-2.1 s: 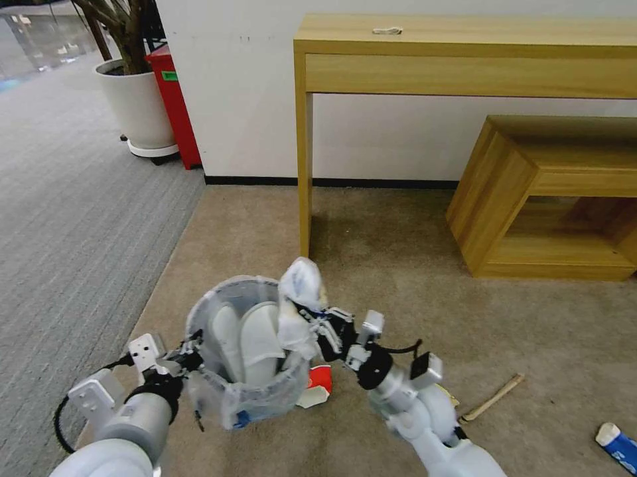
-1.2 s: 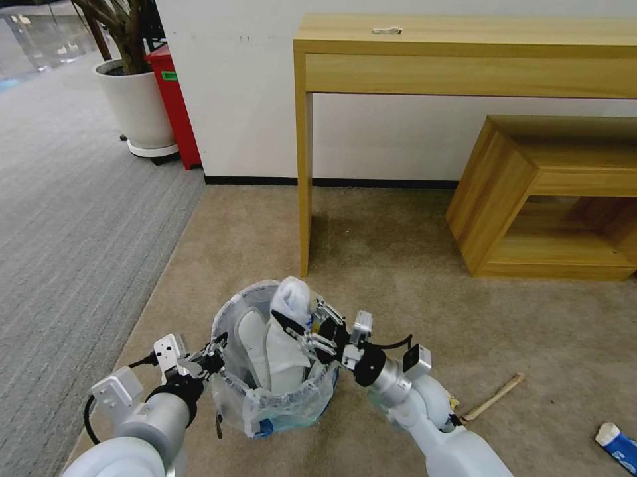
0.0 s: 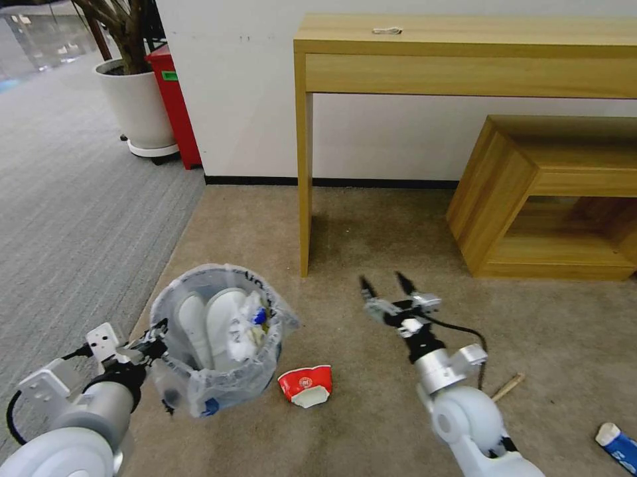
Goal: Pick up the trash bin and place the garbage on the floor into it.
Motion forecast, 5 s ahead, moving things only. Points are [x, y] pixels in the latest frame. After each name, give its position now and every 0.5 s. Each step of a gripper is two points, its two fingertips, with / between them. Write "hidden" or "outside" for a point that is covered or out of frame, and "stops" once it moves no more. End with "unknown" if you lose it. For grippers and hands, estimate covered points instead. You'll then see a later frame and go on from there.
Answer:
trash bin with plastic liner: [218, 339] [173, 341] [159, 341] [163, 344] [160, 346] [167, 347] [168, 346] [169, 345] [174, 345] [194, 352] [222, 355]
crumpled white plastic bag: [249, 327] [205, 324] [192, 323] [196, 326] [193, 328] [199, 327] [201, 326] [202, 326] [206, 328] [224, 336] [251, 344]
crushed red and white paper cup: [306, 385] [306, 385] [306, 385] [306, 385] [306, 385] [306, 385] [305, 383] [305, 376] [303, 351] [284, 302] [243, 297]
robot's left gripper: [162, 324]/[164, 323] [106, 328]/[108, 327] [98, 330]/[99, 328] [107, 333]/[109, 332] [102, 336]/[103, 334] [112, 336]/[113, 335] [115, 335]/[117, 333] [112, 335]/[114, 334] [119, 334]/[121, 333] [141, 340]/[143, 339] [171, 338]/[172, 337]
robot's right gripper: [406, 275]/[369, 277] [452, 277]/[410, 280] [404, 294]/[370, 310] [327, 333]/[305, 364] [306, 351]/[296, 387] [313, 358]/[310, 395] [316, 362]/[313, 393] [316, 375]/[315, 386] [312, 352]/[312, 352] [320, 287]/[320, 288] [268, 307]/[268, 307]

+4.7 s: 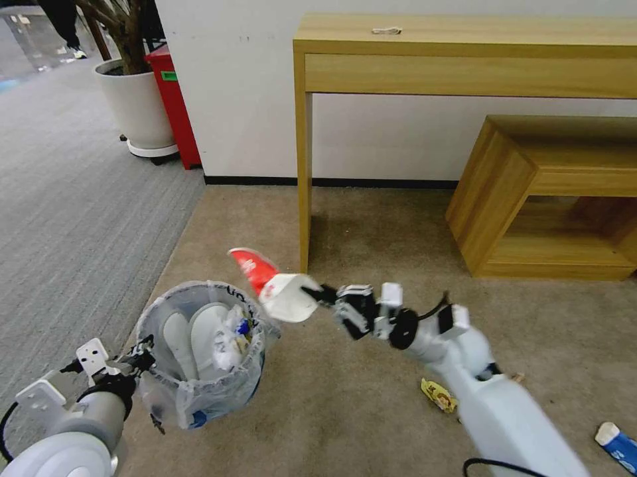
trash bin with plastic liner: [203, 354] [234, 356] [240, 355] [229, 350] [208, 343] [194, 338] [189, 335] [184, 332] [181, 329] stops
crumpled white plastic bag: [233, 339] [264, 347] [268, 349] [257, 344] [237, 336] [223, 330] [219, 327] [215, 324] stops
crushed red and white paper cup: [276, 287] [222, 304] [238, 324] [231, 328] [210, 321] [197, 315] [192, 313] [187, 310] [184, 308] stops
yellow snack wrapper: [439, 396] hidden hidden hidden [439, 396] [434, 393] [420, 386] [406, 380] [377, 370] [339, 362] [333, 361]
robot's left gripper: [151, 340]/[152, 339] [184, 338]/[185, 337] [195, 337]/[197, 336] [171, 331]/[172, 330] [162, 330]/[163, 329] [128, 320]/[129, 319] stops
robot's right gripper: [303, 290]/[303, 291] [252, 306]/[252, 306] [263, 301]/[256, 320] [375, 228]/[341, 243] [533, 240]/[476, 245] [559, 267]/[498, 266] [558, 267]/[497, 267] [555, 263]/[495, 263] [554, 261]/[495, 260] [552, 260]/[494, 259] [547, 259]/[489, 259]

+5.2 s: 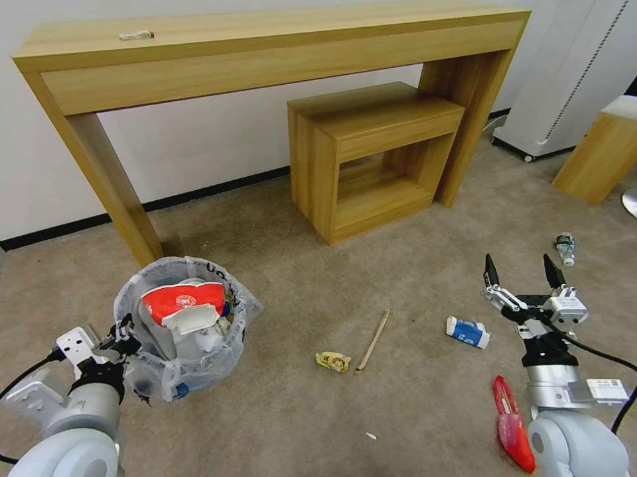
red plastic bag: [513, 426] [510, 424] [491, 410] [472, 396] [469, 394] [469, 394] [469, 394] [469, 394] [469, 394] [468, 393] [460, 365]
yellow snack wrapper: [333, 361] [331, 361] [316, 362] [300, 363] stops
robot's right gripper: [545, 259]/[487, 259] [545, 259]/[487, 259] [550, 257]/[492, 257] [539, 264]/[482, 265] [551, 318]/[500, 326] [530, 367]/[490, 375] [505, 381]/[470, 389] [490, 392]/[469, 396] [485, 388]/[458, 394] [474, 387]/[461, 390] [468, 388]/[468, 388]

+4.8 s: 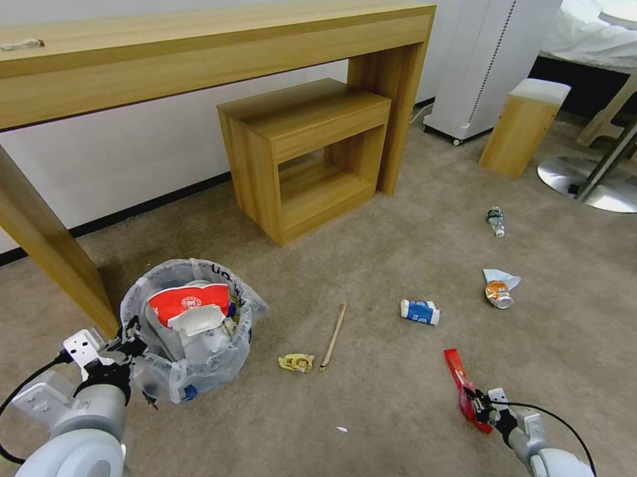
trash bin with plastic liner: [188, 330] [198, 338] [261, 352] [324, 367] [325, 367] [320, 368] [320, 370] [316, 363] [275, 353] [211, 339] [160, 328]
crumpled white plastic bag: [219, 322] [227, 330] [287, 347] [347, 365] hidden hidden hidden hidden hidden hidden [192, 320]
crushed red and white paper cup: [190, 309] [200, 316] [263, 330] [325, 345] [327, 346] [321, 348] [320, 350] [316, 344] [276, 333] [213, 319] [162, 308]
red plastic bag: [468, 393] [448, 324] [381, 299] [315, 274] [278, 337] [265, 347] [270, 355] [282, 366] [251, 363] [190, 349] [142, 339]
robot's left gripper: [135, 321]/[137, 320] [140, 325]/[142, 324] [219, 339]/[220, 338] [272, 345]/[274, 344] [279, 344]/[280, 343] [272, 346]/[274, 345] [272, 347]/[273, 346] [268, 344]/[269, 343] [256, 336]/[257, 335] [225, 326]/[226, 325] [163, 318]/[165, 317]
robot's right gripper: [470, 389]/[467, 390] [457, 342]/[457, 342] [406, 245]/[405, 245] [324, 274]/[324, 274] [296, 315]/[295, 315] [272, 352]/[272, 352] [274, 356]/[274, 356] [277, 344]/[270, 372] [301, 323]/[287, 383] [352, 267]/[322, 307] [479, 242]/[434, 249]

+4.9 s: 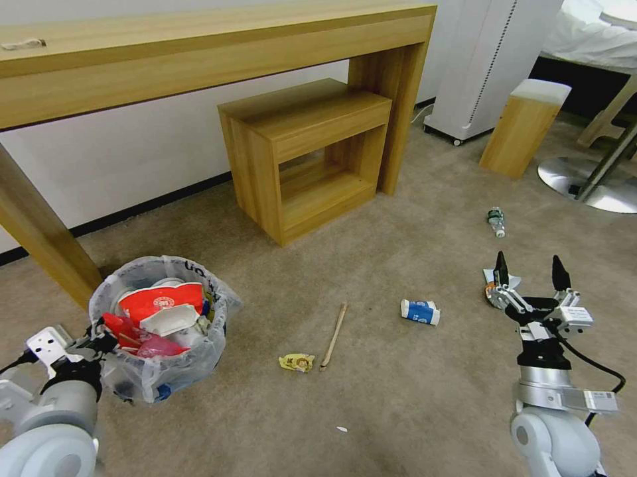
trash bin with plastic liner: [160, 328] [160, 327] [160, 327] [160, 327] [161, 329] [159, 331] [163, 331] [170, 331] [173, 330] stops
crumpled white plastic bag: [192, 320] [192, 319] [192, 319] [192, 319] [193, 321] [191, 323] [195, 323] [201, 323] [204, 322] stops
crushed red and white paper cup: [162, 308] [162, 308] [161, 307] [161, 307] [163, 309] [160, 311] [164, 311] [172, 312] [175, 310] stops
red plastic bag: [142, 339] [142, 338] [142, 338] [143, 338] [144, 341] [141, 343] [147, 343] [154, 342] [157, 341] stops
yellow snack wrapper: [297, 363] [297, 363] [294, 369] [286, 399] [285, 413] stops
robot's left gripper: [193, 320]/[194, 319] [115, 319]/[117, 318] [101, 319]/[103, 318] [104, 319]/[106, 318] [105, 319]/[106, 318] [103, 319]/[105, 318] [106, 322]/[108, 321] [100, 324]/[101, 323] [111, 323]/[113, 322] [116, 322]/[118, 321] [120, 320]/[122, 319]
robot's right gripper: [436, 242]/[394, 257] [551, 255]/[496, 254] [538, 266]/[486, 260] [531, 267]/[480, 263] [521, 264]/[472, 260] [501, 270]/[455, 266] [407, 316]/[373, 324] [314, 366]/[295, 395] [298, 388]/[287, 425] [295, 400]/[285, 433] [289, 412]/[285, 424]

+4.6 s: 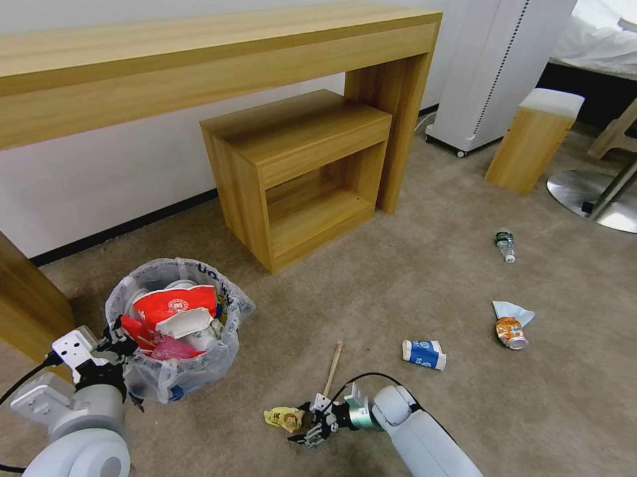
yellow snack wrapper: [285, 418] [282, 416] [280, 414] [278, 412] [277, 412] [274, 410] [275, 412] [278, 414] [277, 406] [277, 396] [286, 378]
robot's right gripper: [293, 403]/[284, 431] [290, 414]/[287, 423] [300, 421]/[297, 431] [304, 405]/[296, 433] [299, 397]/[289, 432] [284, 396]/[271, 430] [284, 397]/[270, 430] [270, 398]/[257, 428] [277, 415]/[272, 428] [282, 417]/[279, 425] [282, 416]/[281, 419]

